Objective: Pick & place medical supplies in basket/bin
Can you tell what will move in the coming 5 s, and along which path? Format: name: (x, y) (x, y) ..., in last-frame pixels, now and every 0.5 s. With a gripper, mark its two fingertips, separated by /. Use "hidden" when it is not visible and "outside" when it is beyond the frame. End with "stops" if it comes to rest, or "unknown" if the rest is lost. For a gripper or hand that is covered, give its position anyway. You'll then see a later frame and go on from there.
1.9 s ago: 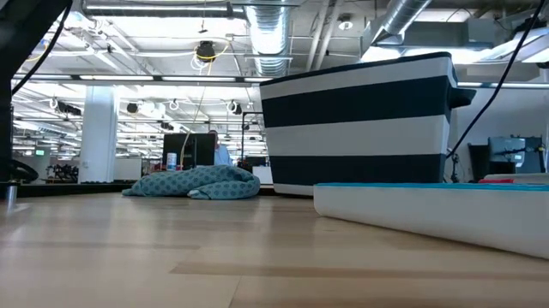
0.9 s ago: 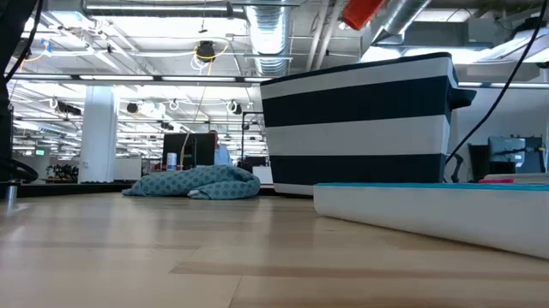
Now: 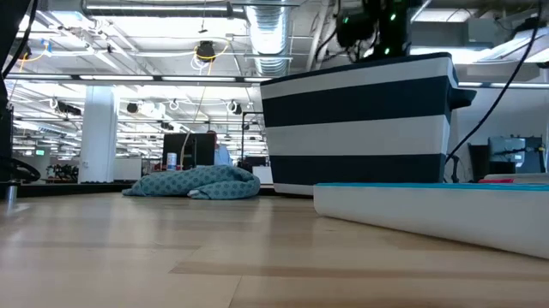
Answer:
robot's left gripper: outside outside outside outside (199, 2)/(206, 4) stops
robot's right gripper: (389, 115)/(398, 109) (390, 119)/(397, 110) (387, 9)/(396, 13) outside/(467, 10) (512, 91)/(523, 94) (512, 157)/(526, 152) (527, 179)/(542, 169) (533, 192)/outside (540, 192)/outside (545, 192)/outside outside

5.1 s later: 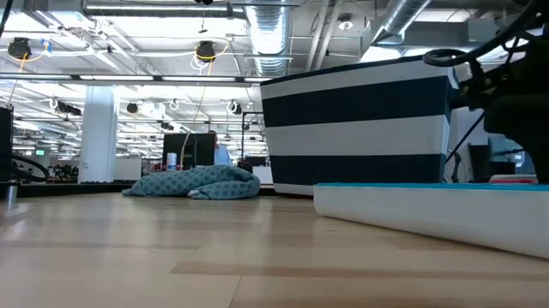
green and white pill box with red buttons: (532, 193) (529, 193) (501, 163) (418, 44) hidden hidden hidden hidden hidden hidden hidden
navy and white striped basket: (360, 130) (360, 130) (360, 130) (360, 130) (360, 130) (360, 131) (339, 131) (349, 135) stops
robot's left gripper: (200, 3)/(207, 6) (200, 3)/(207, 6) (200, 3)/(207, 6) (199, 3)/(207, 5) outside/(202, 1) outside outside outside stops
robot's right gripper: outside outside outside outside outside (391, 83)/(391, 83) (360, 125)/(362, 125) (377, 122)/(380, 120) (363, 96)/(368, 96) (346, 98)/(352, 100) (349, 82)/(355, 84)

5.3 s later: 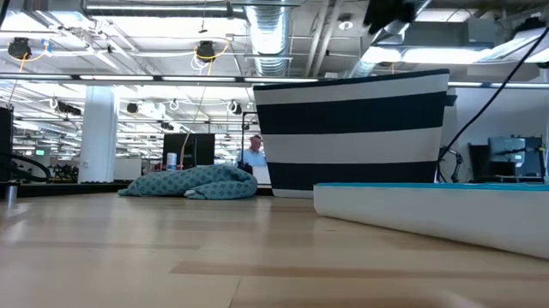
blue and white weekly pill organizer: (455, 214) (455, 214) (455, 214) (455, 214) (455, 214) (455, 214) (444, 213) (419, 212) (407, 212) (407, 212) (413, 213)
robot's left gripper: outside outside outside (282, 25)/(283, 22) (333, 59)/(333, 59) (369, 129)/(369, 129) (345, 183)/(345, 183) (315, 181)/(315, 181) (319, 155)/(319, 155) (297, 165)/(297, 165) (296, 217)/(296, 217)
robot's right gripper: (363, 29)/(367, 36) outside outside outside (510, 11)/(505, 54) (472, 154)/(480, 170) (435, 178)/(442, 193) (430, 187)/(442, 208) (415, 180)/(427, 204) (403, 176)/(415, 200) (399, 173)/(413, 199)

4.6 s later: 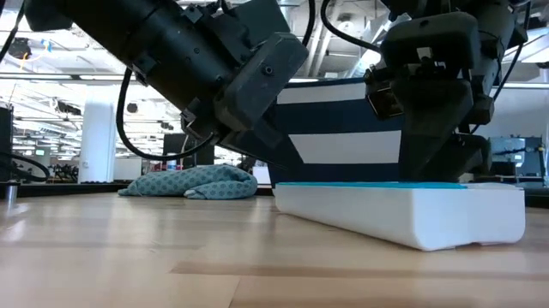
blue and white weekly pill organizer: (407, 212) (415, 213) (427, 215) (429, 216) (442, 213) (441, 194) (451, 175) (431, 158) hidden (369, 31) (352, 89)
robot's left gripper: (299, 163)/(299, 163) (295, 221)/(295, 221) (294, 172)/(294, 172) (317, 173)/(317, 173) (311, 219)/(311, 219) (295, 239)/(295, 239) (346, 213)/(346, 213) (303, 148)/(303, 148) outside outside outside
robot's right gripper: (402, 176)/(415, 200) (398, 172)/(412, 198) (434, 187)/(448, 214) (413, 183)/(430, 215) (413, 181)/(433, 215) (385, 141)/(408, 186) (362, 170)/(385, 221) (371, 128)/(376, 160) outside (356, 37)/(365, 39) (344, 106)/(353, 105)

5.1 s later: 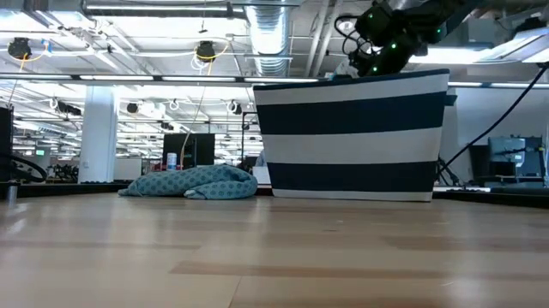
robot's right gripper: (343, 111)/(353, 110) (338, 117)/(351, 117) (323, 59)/(335, 63) outside outside outside outside outside outside/(456, 8) outside/(453, 21) (465, 7)/(441, 28)

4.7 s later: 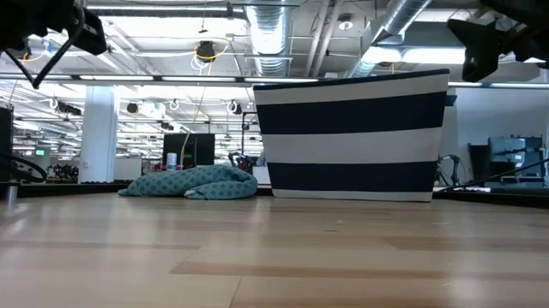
robot's left gripper: outside outside (96, 17)/(96, 17) (93, 42)/(93, 42) stops
robot's right gripper: outside/(448, 23) (447, 37)/(430, 54) (438, 63)/(424, 76) (439, 76)/(425, 88) stops

